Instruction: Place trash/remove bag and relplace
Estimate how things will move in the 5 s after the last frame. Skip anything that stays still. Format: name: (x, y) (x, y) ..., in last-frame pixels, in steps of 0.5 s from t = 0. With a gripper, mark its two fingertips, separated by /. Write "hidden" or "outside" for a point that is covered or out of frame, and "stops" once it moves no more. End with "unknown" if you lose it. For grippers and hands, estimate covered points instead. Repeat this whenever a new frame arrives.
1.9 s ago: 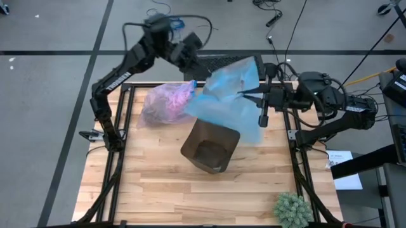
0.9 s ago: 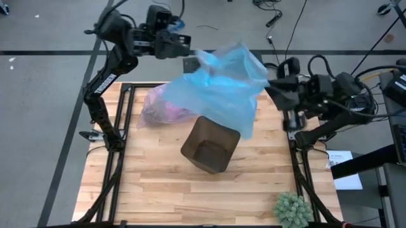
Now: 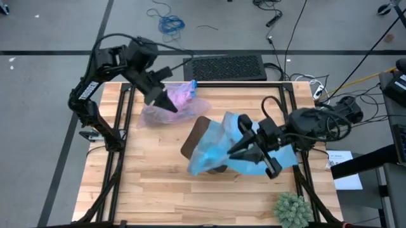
blue plastic trash bag: (237, 148) (235, 155) (232, 155) (233, 156) (234, 157) (233, 157) (233, 157) (233, 157) (229, 153) (221, 123) (222, 112)
robot's left gripper: (177, 112)/(177, 112) (190, 141)/(189, 143) (200, 152)/(201, 155) (206, 152)/(206, 154) (205, 160)/(206, 162) (202, 153)/(202, 153) (199, 156)/(201, 157) (204, 162)/(205, 164) (203, 153)/(203, 153) (200, 94)/(200, 94) (197, 89)/(197, 89)
robot's right gripper: (229, 155)/(228, 152) (227, 160)/(226, 157) (228, 158)/(228, 157) (228, 158)/(228, 157) (228, 158)/(228, 157) (228, 158)/(228, 157) (228, 158)/(228, 157) (228, 158)/(228, 157) (230, 154)/(230, 153) (232, 129)/(233, 128) (242, 100)/(244, 96)

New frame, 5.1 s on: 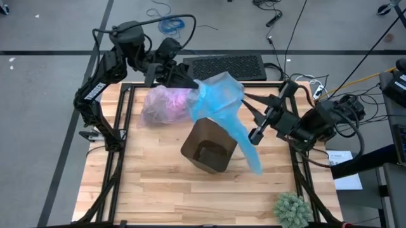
blue plastic trash bag: (223, 111) (217, 109) (214, 105) (211, 107) (209, 109) (206, 110) (196, 105) (192, 105) (189, 106) (187, 108) (182, 106)
robot's left gripper: (197, 87)/(197, 87) (196, 85)/(196, 85) (192, 76)/(192, 76) (191, 69)/(191, 69) (188, 83)/(188, 83) (190, 81)/(190, 81) (170, 54)/(170, 54) (165, 57)/(165, 57) (167, 59)/(167, 59) (158, 57)/(158, 57) (157, 62)/(157, 62)
robot's right gripper: (243, 99)/(246, 94) (249, 89)/(253, 83) (238, 40)/(238, 40) (212, 79)/(212, 79) (216, 94)/(216, 94) (207, 118)/(207, 118) (218, 135)/(218, 135) (220, 92)/(220, 92) (194, 121)/(194, 121) (220, 135)/(220, 135) (248, 99)/(248, 99)

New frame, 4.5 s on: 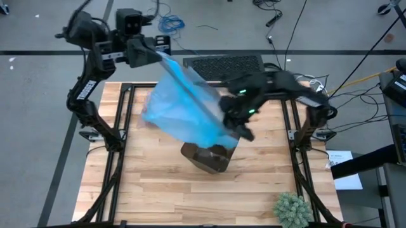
blue plastic trash bag: (187, 108) (182, 106) (177, 105) (169, 105) (172, 109) (191, 112) (197, 123) (198, 136) (217, 137) (221, 142) (220, 144)
robot's left gripper: (158, 57)/(158, 57) (157, 62)/(157, 62) (171, 65)/(171, 65) (171, 64)/(171, 64) (164, 58)/(164, 58) (157, 67)/(157, 67) (157, 96)/(157, 96) (162, 121)/(162, 121) (173, 135)/(173, 135) (188, 145)/(188, 145) (185, 148)/(185, 148)
robot's right gripper: (220, 135)/(220, 135) (248, 99)/(248, 99) (197, 104)/(197, 104) (174, 99)/(174, 99) (175, 117)/(175, 117) (221, 131)/(221, 131) (217, 138)/(217, 138) (219, 138)/(219, 138) (238, 124)/(238, 124) (231, 126)/(231, 126) (232, 125)/(232, 123)

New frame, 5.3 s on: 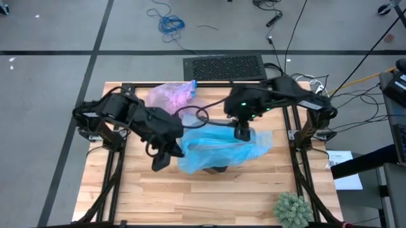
blue plastic trash bag: (220, 145) (219, 147) (219, 146) (218, 147) (221, 146) (223, 140) (224, 134) (225, 130) (240, 129) (258, 126) (271, 124)
robot's left gripper: (183, 156)/(183, 156) (179, 166)/(179, 166) (174, 172)/(174, 172) (171, 185)/(171, 189) (178, 183)/(176, 187) (185, 153)/(176, 155) (189, 130)/(191, 134) (195, 132)/(196, 133) (203, 136)/(203, 136) (203, 125)/(203, 125) (217, 124)/(217, 124)
robot's right gripper: (227, 125)/(228, 118) (217, 125)/(217, 121) (214, 126)/(214, 126) (212, 121)/(212, 121) (232, 113)/(232, 113) (241, 105)/(241, 105) (241, 105)/(241, 105) (244, 105)/(244, 105) (267, 93)/(267, 93) (300, 82)/(300, 82) (280, 92)/(280, 92)

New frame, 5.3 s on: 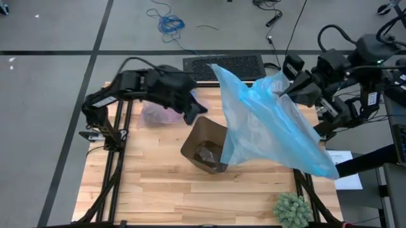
blue plastic trash bag: (268, 124) (261, 133) (265, 147) (266, 153) (251, 144) (239, 140) (236, 138) (235, 139) (234, 139) (228, 136) (221, 136)
robot's left gripper: (207, 112)/(207, 112) (200, 70)/(200, 70) (218, 105)/(218, 105) (216, 115)/(216, 115) (190, 100)/(190, 100) (205, 118)/(205, 118) (203, 108)/(203, 108) (210, 107)/(210, 107) (210, 109)/(210, 109) (204, 120)/(204, 120) (195, 127)/(195, 127)
robot's right gripper: (280, 97)/(280, 97) (265, 117)/(265, 117) (265, 112)/(265, 112) (246, 107)/(246, 107) (229, 104)/(229, 104) (203, 86)/(203, 86) (201, 90)/(201, 90) (200, 91)/(200, 91) (199, 93)/(199, 93) (201, 88)/(201, 88) (207, 90)/(207, 90)

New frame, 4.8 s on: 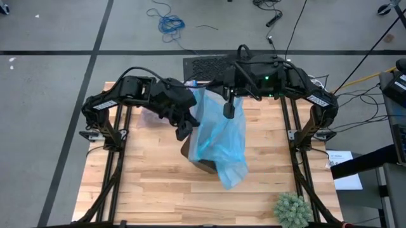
robot's left gripper: (199, 125)/(199, 125) (203, 128)/(203, 128) (209, 133)/(209, 133) (200, 129)/(200, 129) (197, 137)/(197, 137) (197, 138)/(197, 138) (196, 131)/(196, 131) (204, 134)/(204, 134) (190, 128)/(190, 128) (199, 129)/(199, 129) (209, 117)/(209, 117)
robot's right gripper: (205, 85)/(205, 85) (205, 92)/(205, 92) (203, 101)/(203, 101) (207, 112)/(207, 112) (214, 119)/(215, 114) (226, 119)/(226, 109) (216, 120)/(216, 120) (219, 126)/(219, 126) (230, 117)/(230, 117) (220, 135)/(220, 135) (214, 125)/(214, 125)

